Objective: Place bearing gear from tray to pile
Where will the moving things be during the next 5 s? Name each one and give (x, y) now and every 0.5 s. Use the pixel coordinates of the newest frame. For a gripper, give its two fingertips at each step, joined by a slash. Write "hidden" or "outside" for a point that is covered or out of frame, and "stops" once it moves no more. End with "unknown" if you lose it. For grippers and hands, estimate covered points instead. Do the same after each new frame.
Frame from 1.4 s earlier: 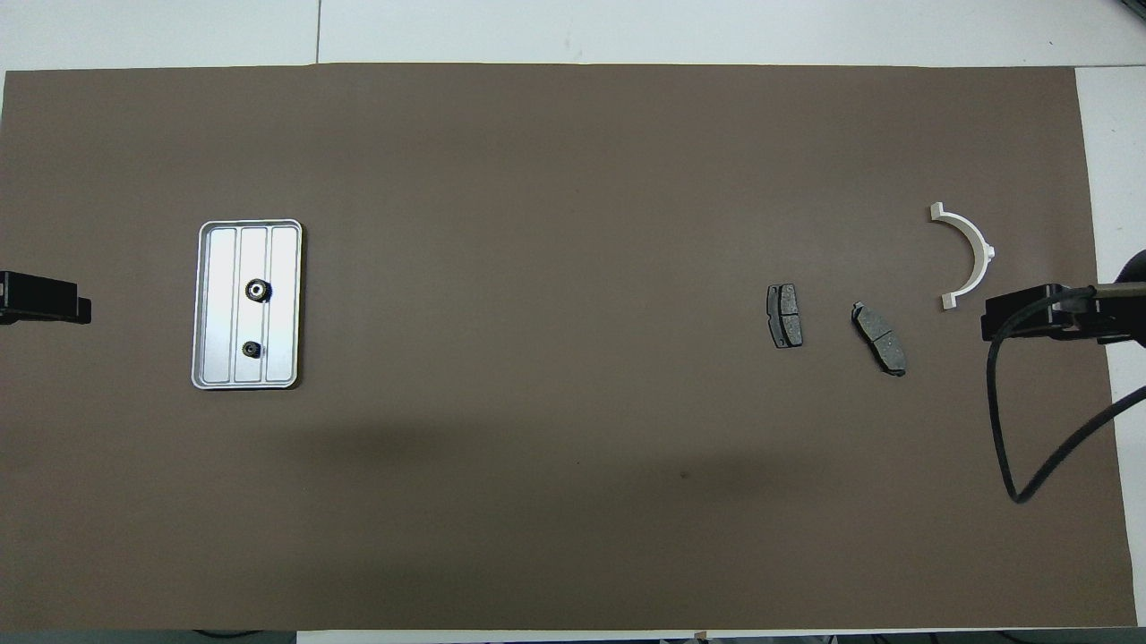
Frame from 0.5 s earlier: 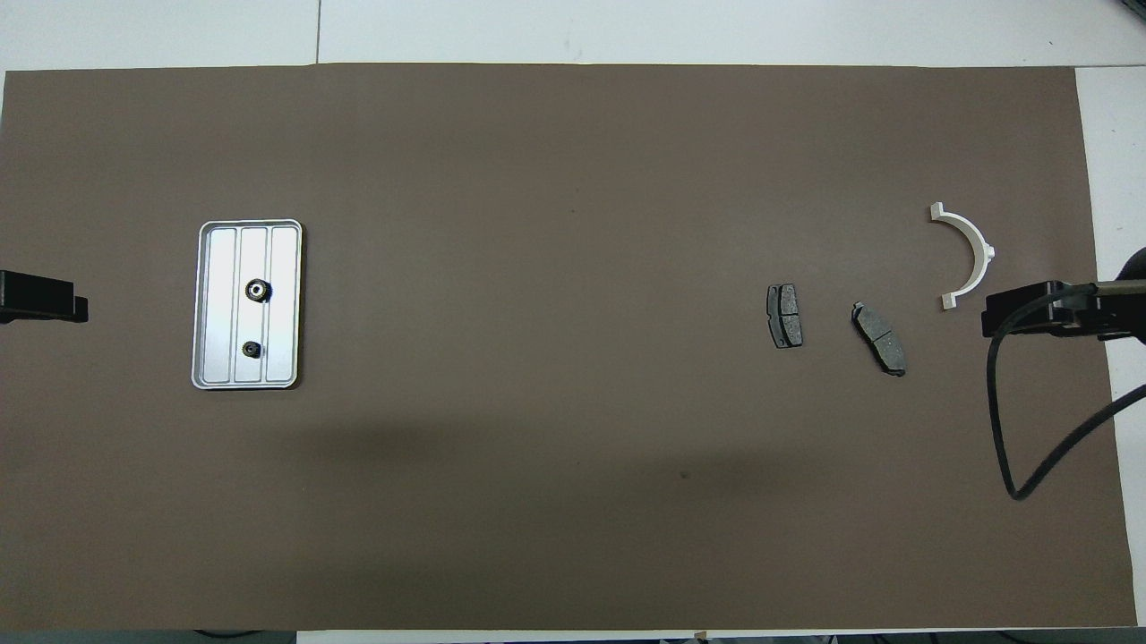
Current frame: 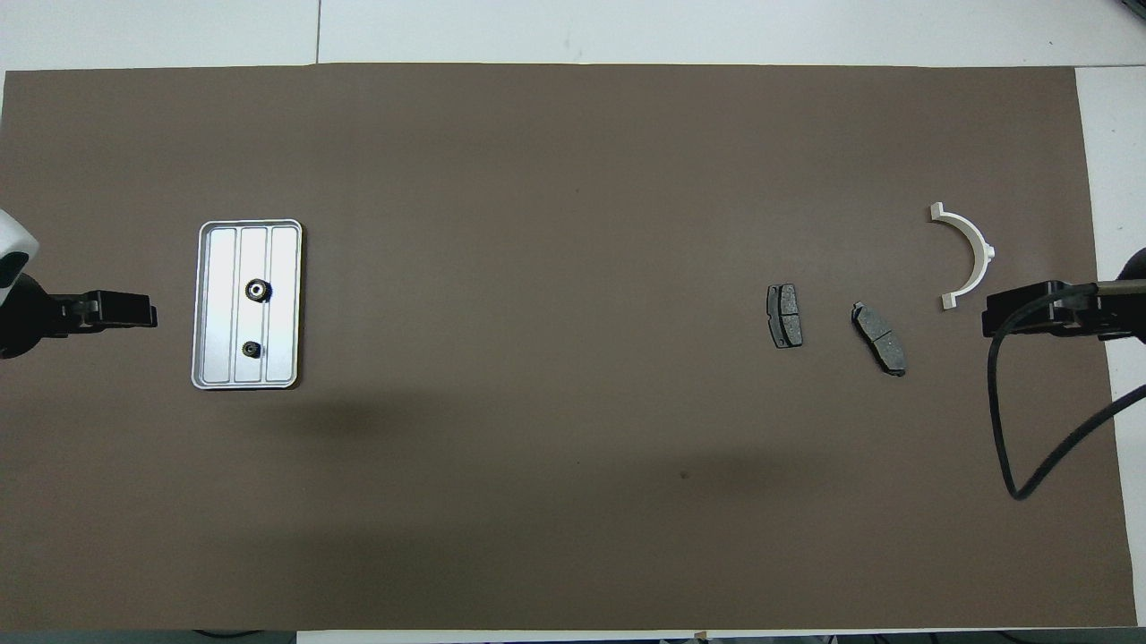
small black bearing gear: (251, 349) (251, 349) (251, 349) (251, 349) (251, 349) (251, 349) (251, 349) (252, 344) (237, 289) (390, 284) hidden
robot's left gripper: (143, 314)/(57, 325) (202, 318)/(129, 330) (224, 314)/(155, 327) (239, 316)/(173, 329) (256, 326)/(192, 339) (264, 336)/(207, 347) (261, 342)/(221, 350) (250, 343)/(235, 347) (216, 292)/(198, 298) (374, 289)/(357, 296) (500, 321)/(486, 327)
robot's right gripper: (1101, 326)/(992, 323) (1101, 326)/(992, 323) (1103, 326)/(993, 324) (1107, 328)/(997, 325) (1109, 328)/(998, 325) (1109, 328)/(998, 325) (1104, 328)/(994, 325) (1101, 328)/(991, 326) (1093, 329)/(985, 327) (1056, 306)/(960, 301) (1013, 298)/(927, 292)

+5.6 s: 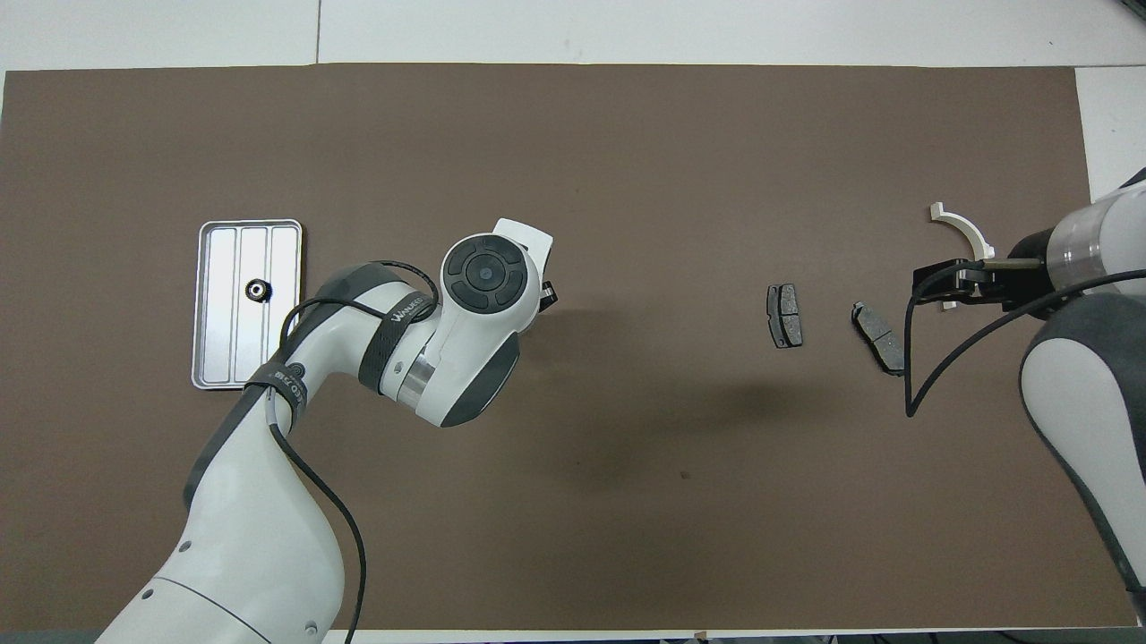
robot's left gripper: (514, 314)/(496, 322) (503, 288)/(447, 315) (346, 240)/(286, 265) (234, 222)/(167, 246) (282, 283)/(220, 305) (279, 290)/(216, 309) (257, 295)/(193, 310) (248, 296)/(182, 312) (264, 293)/(198, 302) (255, 292)/(190, 298) (266, 292)/(208, 297)
robot's right gripper: (1003, 299)/(919, 293) (999, 300)/(914, 294) (846, 338)/(767, 318) (657, 370)/(590, 343) (564, 358)/(504, 332) (553, 347)/(497, 322) (546, 342)/(491, 317) (538, 337)/(490, 316) (526, 329)/(489, 312) (511, 321)/(496, 314) (515, 321)/(500, 315)

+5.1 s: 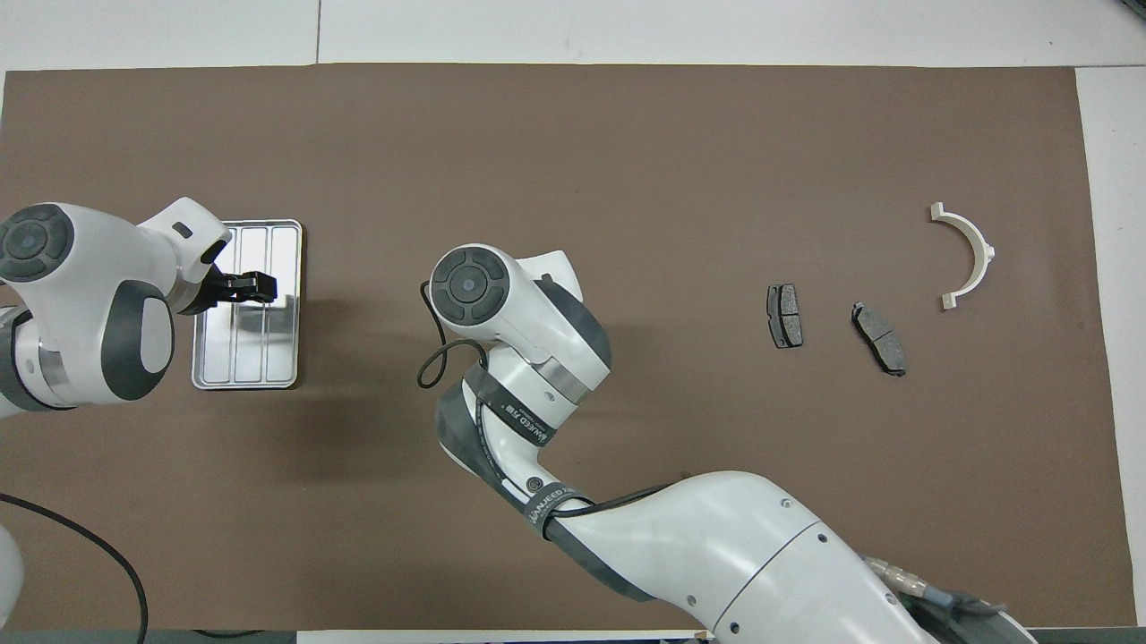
larger bearing gear with silver centre: hidden hidden (258, 290) (257, 289) (259, 275) (354, 264) hidden hidden hidden (508, 320) hidden
robot's left gripper: (264, 292)/(212, 296) (271, 289)/(220, 294) (265, 290)/(233, 293) (260, 289)/(238, 292) (246, 277)/(222, 280) (340, 262)/(316, 268) (489, 311)/(466, 319) (517, 317)/(496, 324) (516, 299)/(457, 320) (353, 239)/(285, 258) (144, 226)/(62, 241)
robot's right gripper: (535, 319)/(520, 313) (760, 217)/(739, 218) (889, 189)/(871, 192) (884, 218)/(867, 220) (880, 219)/(859, 222) (912, 209)/(837, 228) (928, 213)/(849, 233) (928, 213)/(849, 233) (925, 214)/(846, 233) (729, 280)/(652, 273) (585, 331)/(519, 309)

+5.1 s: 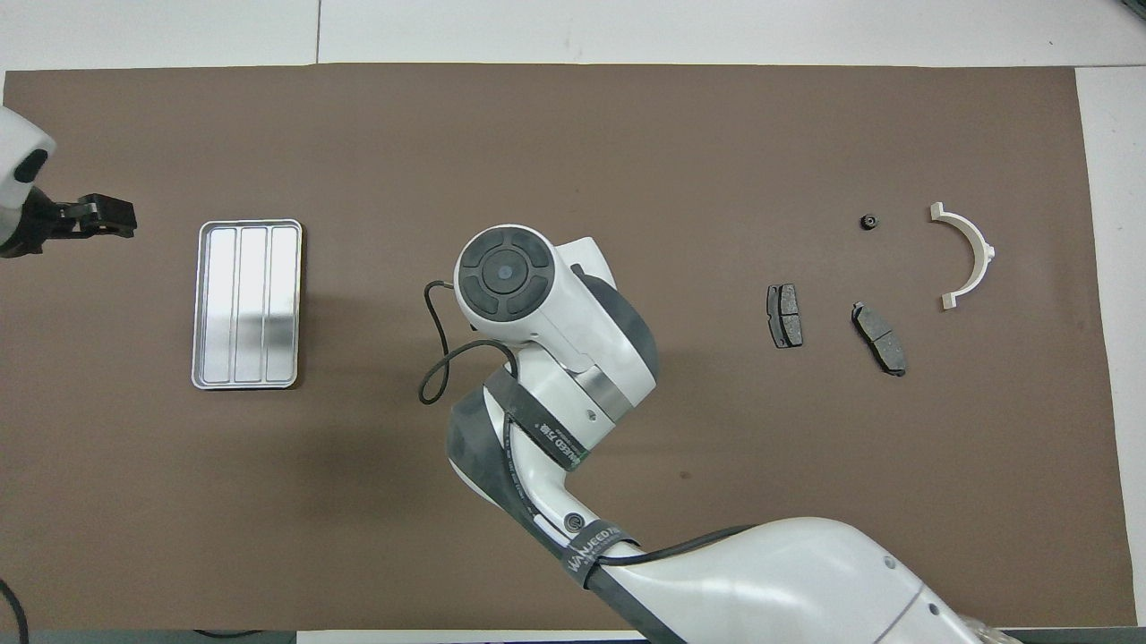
robot's left gripper: (117, 226)/(31, 242) (56, 286)/outside (105, 330)/outside (48, 336)/outside outside outside (20, 335)/outside (71, 300)/outside (70, 300)/outside (78, 325)/outside (81, 334)/outside
robot's right gripper: (568, 333)/(504, 310) (540, 329)/(481, 307) (532, 337)/(474, 317) (538, 336)/(483, 315) (527, 329)/(492, 316) (520, 324)/(498, 316) (585, 290)/(562, 283) (784, 197)/(757, 200) (829, 213)/(806, 216) (823, 223)/(798, 226) (855, 206)/(791, 214)

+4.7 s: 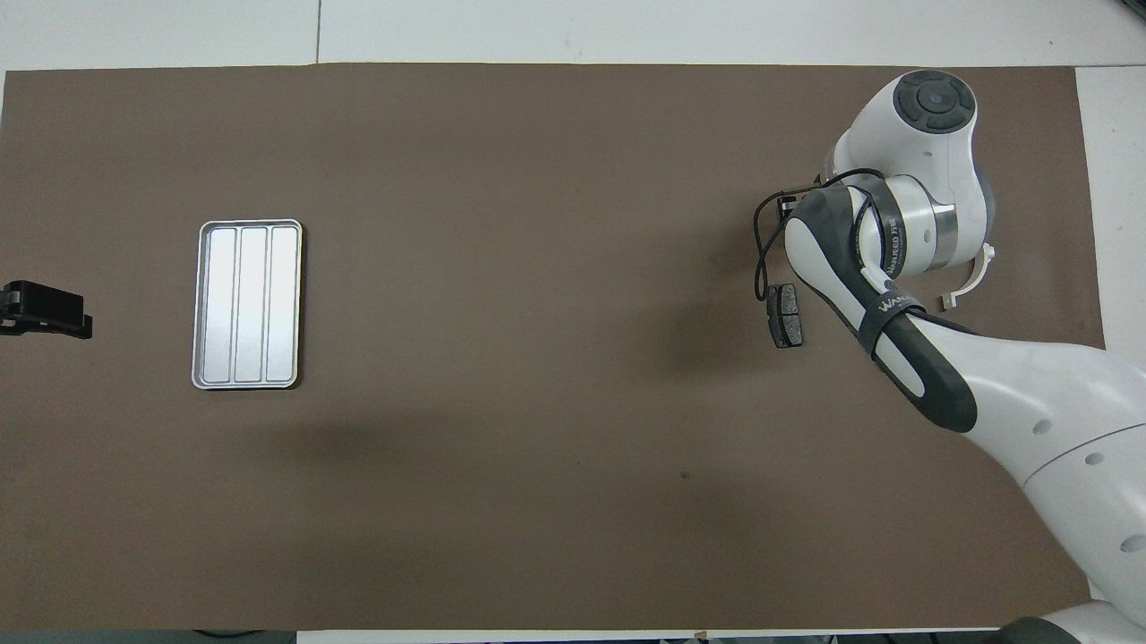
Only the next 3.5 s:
robot's left gripper: (78, 326)/outside (89, 335)/outside (134, 331)/(44, 341) (153, 328)/(61, 337) (146, 326)/(53, 336) (141, 325)/(48, 335) (117, 318)/(24, 326) (117, 316)/(24, 324)
robot's right gripper: (830, 220)/(792, 225) (860, 203)/(795, 211) (888, 198)/(820, 204) (938, 206)/(857, 212) (1036, 306)/(933, 311) (1047, 330)/(943, 334) stops

